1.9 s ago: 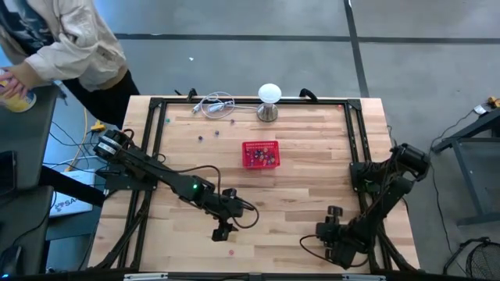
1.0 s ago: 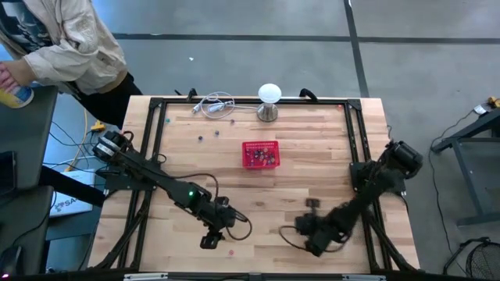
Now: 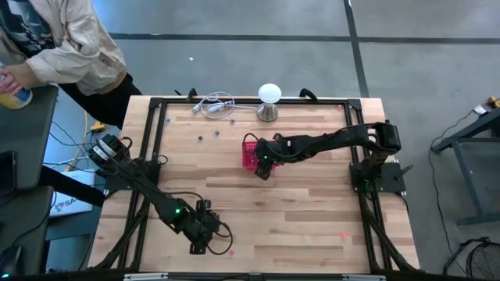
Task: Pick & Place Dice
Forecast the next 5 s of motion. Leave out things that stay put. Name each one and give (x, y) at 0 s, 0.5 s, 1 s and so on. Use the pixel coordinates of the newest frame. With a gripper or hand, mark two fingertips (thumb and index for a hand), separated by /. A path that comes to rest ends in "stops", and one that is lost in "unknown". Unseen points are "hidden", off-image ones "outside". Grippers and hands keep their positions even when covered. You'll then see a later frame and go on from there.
robot's left gripper: (214, 224)/(212, 237) (215, 222)/(214, 235) (215, 223)/(213, 236) (217, 221)/(216, 234) (217, 221)/(216, 234) (220, 230)/(218, 243) (226, 236)/(222, 249) (226, 239)/(222, 253) (228, 245)/(224, 258) (233, 243)/(228, 256) (235, 245)/(229, 258)
robot's right gripper: (259, 161)/(264, 153) (257, 164)/(262, 154) (264, 173)/(268, 162) (277, 173)/(281, 162) (277, 173)/(281, 162) (278, 174)/(283, 163) (278, 183)/(283, 172) (278, 222)/(280, 209) (279, 247)/(280, 232) (280, 253)/(280, 238) (280, 253)/(280, 238)

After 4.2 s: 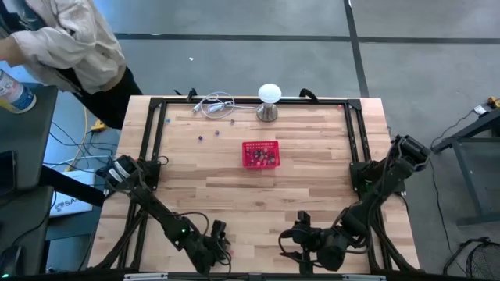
pink die: (231, 252) hidden hidden hidden hidden hidden hidden hidden (252, 160) stops
robot's left gripper: (230, 244)/(226, 257) (233, 244)/(228, 257) (233, 245)/(229, 255) (230, 247)/(228, 250) (233, 243)/(233, 246) (257, 189)/(257, 192) (257, 144)/(261, 152) (259, 151)/(263, 159) (261, 155)/(264, 163) (244, 198)/(243, 207) (232, 227)/(228, 237)
robot's right gripper: (280, 253)/(280, 237) (280, 253)/(280, 238) (280, 253)/(280, 238) (280, 253)/(280, 238) (280, 253)/(280, 238) (280, 253)/(280, 237) (277, 248)/(277, 233) (286, 259)/(285, 243) (283, 253)/(283, 236) (318, 259)/(323, 247) (341, 242)/(351, 234)

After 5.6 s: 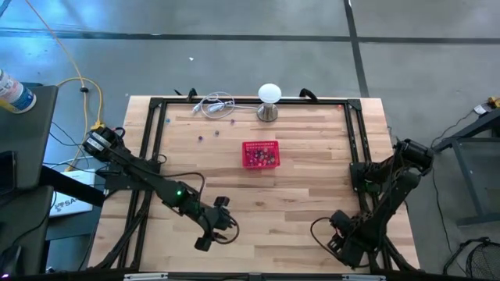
robot's left gripper: (231, 228)/(227, 239) (232, 228)/(227, 239) (231, 228)/(227, 238) (224, 223)/(220, 233) (216, 234)/(213, 245) (215, 236)/(211, 247) (215, 231)/(212, 242) (217, 223)/(214, 233) (219, 214)/(216, 224) (219, 213)/(215, 223) (221, 207)/(218, 216)
robot's right gripper: (339, 237)/(348, 229) (340, 239)/(348, 231) (341, 234)/(342, 233) (290, 215)/(290, 214) (262, 157)/(264, 154) (257, 158)/(262, 150) (255, 164)/(259, 156) (257, 151)/(259, 143) (299, 152)/(303, 145) (315, 126)/(322, 124) (325, 108)/(332, 106)

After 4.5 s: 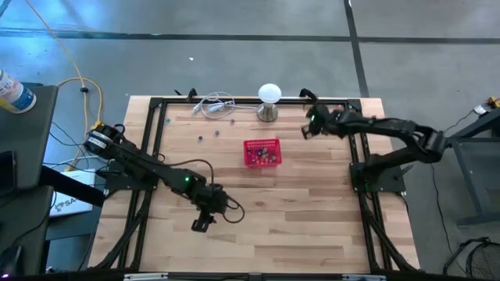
hand on the right: outside outside outside (346, 261)/(363, 261) (343, 263)/(359, 264) (343, 266)/(360, 267) (348, 266)/(365, 267) (352, 262)/(370, 264) (354, 261)/(373, 263) stops
robot's left gripper: (219, 213)/(215, 223) (221, 207)/(218, 216) (223, 203)/(221, 212) (222, 204)/(220, 213) (223, 204)/(220, 213) (223, 205)/(221, 214) (223, 207)/(221, 216) (225, 204)/(222, 213) stops
robot's right gripper: (315, 126)/(322, 124) (325, 108)/(332, 106) (330, 107)/(337, 105) (327, 102)/(334, 102) (327, 110)/(333, 109) (327, 110)/(334, 110) (330, 111)/(337, 111) (333, 108)/(339, 108) (337, 105)/(342, 106) stops

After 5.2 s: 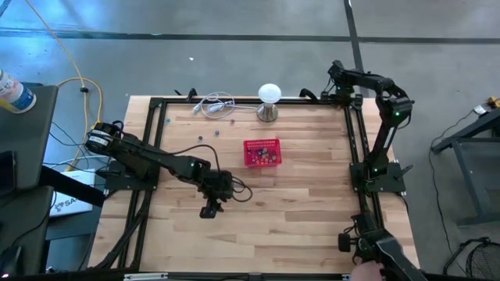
hand on the right: (357, 260)/(375, 261) (347, 265)/(363, 265) outside outside outside outside outside outside outside outside outside
robot's left gripper: (225, 202)/(223, 211) (225, 203)/(222, 212) (223, 207)/(221, 215) (225, 207)/(224, 216) (227, 212)/(225, 221) (228, 211)/(226, 220) (235, 191)/(235, 201) (238, 183)/(239, 193) stops
robot's right gripper: (340, 108)/(341, 108) (328, 110)/(329, 110) (319, 111)/(320, 111) (279, 137)/(280, 136) (265, 149)/(268, 144) (262, 158)/(268, 150) (256, 160)/(261, 152) (249, 160)/(254, 151) (248, 159)/(252, 151) (245, 158)/(250, 150) (242, 156)/(247, 148)

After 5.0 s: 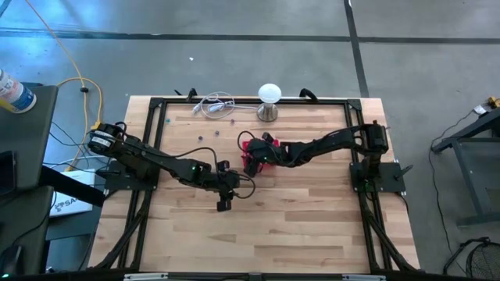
robot's left gripper: (237, 184)/(238, 193) (236, 185)/(237, 194) (236, 185)/(237, 195) (235, 187)/(235, 196) (228, 159)/(231, 167) (235, 134)/(237, 141) (235, 120)/(239, 125) (231, 118)/(236, 122) (229, 119)/(235, 123) (229, 118)/(235, 122) (230, 118)/(233, 119)
robot's right gripper: (242, 156)/(247, 148) (245, 157)/(250, 149) (244, 155)/(250, 148) (244, 155)/(249, 147) (255, 146)/(260, 138) (268, 168)/(272, 159) (292, 166)/(299, 157) stops

